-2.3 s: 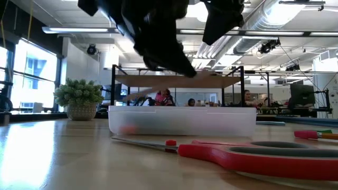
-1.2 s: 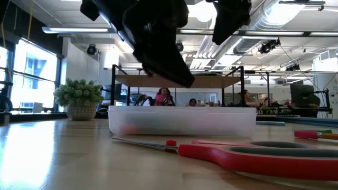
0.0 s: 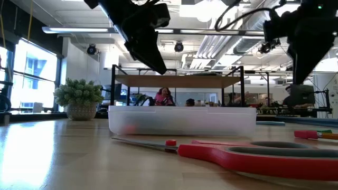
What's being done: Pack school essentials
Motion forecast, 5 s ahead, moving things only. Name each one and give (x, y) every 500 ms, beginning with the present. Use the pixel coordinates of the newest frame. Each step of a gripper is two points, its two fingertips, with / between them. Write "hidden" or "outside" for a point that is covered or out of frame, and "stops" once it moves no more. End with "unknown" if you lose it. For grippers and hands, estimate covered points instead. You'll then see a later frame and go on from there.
green pen: (321, 132) (321, 132) (321, 132) (321, 132) (322, 132) (321, 130) (311, 126) (277, 111) (243, 95) (213, 85) (196, 100)
robot's left gripper: (162, 73)/(163, 72) (162, 73)/(163, 71) (162, 73)/(164, 71) (161, 74)/(162, 73) (155, 77)/(156, 76) (153, 79)/(154, 77) (148, 77)/(148, 75) (145, 78)/(145, 77) (143, 79)/(143, 78) (133, 86)/(132, 86) (129, 84)/(128, 83)
robot's right gripper: (297, 84)/(296, 85) (320, 109)/(304, 109) (325, 129)/(305, 125) (334, 139)/(316, 135) (329, 138)/(321, 136) (325, 132)/(319, 131) (319, 130)/(314, 130) (305, 118)/(300, 118) (243, 78)/(241, 80) (214, 92)/(213, 93) (218, 111)/(218, 111)

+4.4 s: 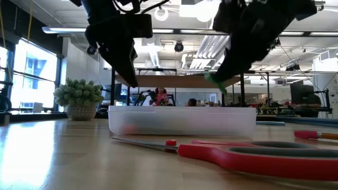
green pen: (216, 82) (199, 97) (182, 113) (165, 128) stops
robot's left gripper: (134, 86)/(133, 85) (130, 84)/(128, 83) (128, 84)/(126, 83) (121, 87)/(118, 86) (103, 87)/(98, 86) (81, 101)/(74, 100) (78, 100)/(70, 99) stops
robot's right gripper: (214, 82)/(213, 83) (218, 111)/(218, 112) (218, 109)/(216, 110) (210, 67)/(209, 76) (209, 23)/(209, 42) outside/(204, 11) outside/(210, 10) (267, 40)/(250, 63) (304, 118)/(277, 122) (309, 166)/(279, 156) (310, 180)/(294, 172)

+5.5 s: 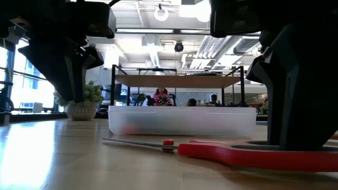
red-handled scissors: (242, 152) (234, 122) (227, 93) (219, 63) (204, 73) (199, 83) (198, 88) (199, 102) (197, 106) (194, 124) (193, 128)
robot's right gripper: (307, 177)/(298, 173) (312, 151)/(302, 149) (275, 94)/(269, 95) (253, 66)/(249, 67) (233, 75)/(229, 75) (227, 83)/(223, 84) (224, 83)/(220, 84) (227, 99)/(223, 99) (226, 99)/(217, 99) (230, 96)/(219, 96) (233, 65)/(227, 66)

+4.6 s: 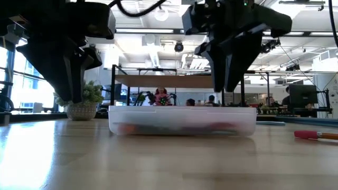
robot's left gripper: (76, 100)/(68, 99) (77, 100)/(69, 99) (77, 100)/(70, 98) (81, 99)/(74, 97) (83, 98)/(76, 96) (82, 98)/(76, 96) (82, 98)/(76, 96) (84, 97)/(78, 95) (88, 96)/(82, 94) stops
robot's right gripper: (228, 92)/(219, 92) (235, 62)/(229, 62) (252, 61)/(247, 59) (272, 66)/(269, 64) (275, 59)/(278, 61) (272, 66)/(283, 67) (269, 90)/(276, 92) (278, 102)/(278, 102) (279, 109)/(279, 109) (278, 115)/(278, 115) (278, 122)/(278, 122)

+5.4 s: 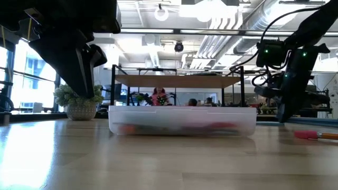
blue sticky note pad: (269, 123) (276, 124) (281, 125) (282, 126) (282, 127) (285, 127) (289, 127) stops
robot's left gripper: (89, 95)/(83, 93) (88, 95)/(82, 93) (88, 95)/(82, 93) (88, 95)/(82, 93) (88, 95)/(82, 93) (88, 95)/(82, 93) (88, 95)/(82, 93) (89, 95)/(83, 93) (89, 95)/(83, 93) (103, 86)/(98, 83) (137, 56)/(134, 46)
robot's right gripper: (283, 124)/(283, 124) (298, 123)/(298, 123) (288, 117)/(288, 117) (285, 123)/(285, 123) (286, 124)/(286, 124) (294, 125)/(294, 125) (298, 125)/(298, 125) (284, 108)/(284, 108) (283, 92)/(286, 92) (287, 92)/(290, 93) (285, 93)/(289, 93)

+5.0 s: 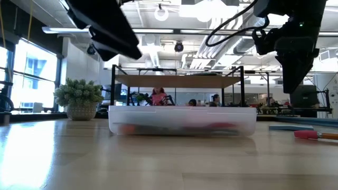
blue sticky note pad: (291, 128) (291, 128) (291, 128) (291, 126) (291, 123) (286, 115) (262, 88) (226, 82) (218, 94) (217, 104) (217, 119)
robot's left gripper: (137, 56)/(134, 46) (153, 35)/(151, 22) (154, 33)/(153, 20) (155, 31)/(154, 18) stops
robot's right gripper: (285, 93)/(289, 93) (282, 102)/(287, 98) (290, 122)/(295, 119) (293, 133)/(299, 130) (295, 134)/(301, 131) (289, 126)/(294, 126) (260, 92)/(264, 97) (226, 89)/(225, 90) (220, 103)/(216, 101) (217, 104)/(213, 101) (223, 100)/(218, 97)

